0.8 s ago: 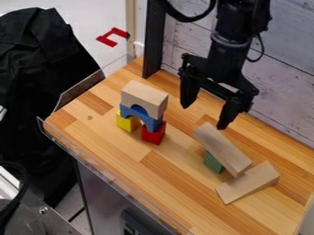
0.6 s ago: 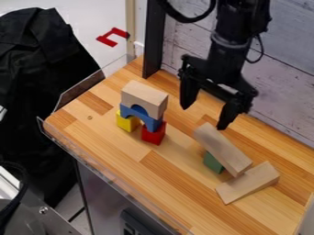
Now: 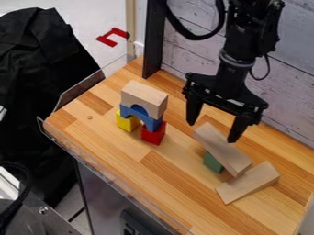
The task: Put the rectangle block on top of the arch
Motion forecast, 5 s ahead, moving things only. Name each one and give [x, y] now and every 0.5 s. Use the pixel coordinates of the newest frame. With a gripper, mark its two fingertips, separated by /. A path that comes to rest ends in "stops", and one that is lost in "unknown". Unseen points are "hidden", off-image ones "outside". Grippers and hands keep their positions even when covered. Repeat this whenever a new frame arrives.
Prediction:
rectangular wooden block: [223, 150] [223, 150] [223, 150] [223, 150] [223, 150] [222, 150] [219, 150] [220, 144] [217, 116] [191, 82] [166, 63]
black robot gripper: [191, 124]/[231, 142] [204, 145]/[244, 145] [215, 149]/[245, 139] [222, 154]/[246, 141] [220, 159]/[245, 146] [217, 164]/[242, 151] [211, 170]/[235, 158] [215, 162]/[236, 149] [212, 131]/[233, 119] [186, 98]/[206, 84] [162, 79]/[182, 63]

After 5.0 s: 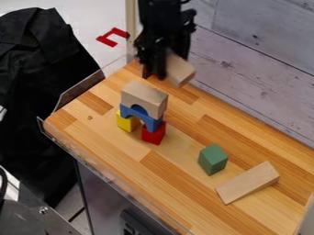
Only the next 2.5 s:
rectangular wooden block: [166, 63] [153, 77] [148, 81] [144, 86] [146, 91] [149, 94]
black robot gripper: [162, 79]/[182, 63] [149, 92]/[168, 76] [147, 97]/[164, 80] [145, 102]/[160, 85] [144, 107]/[162, 87] [144, 111]/[165, 89]

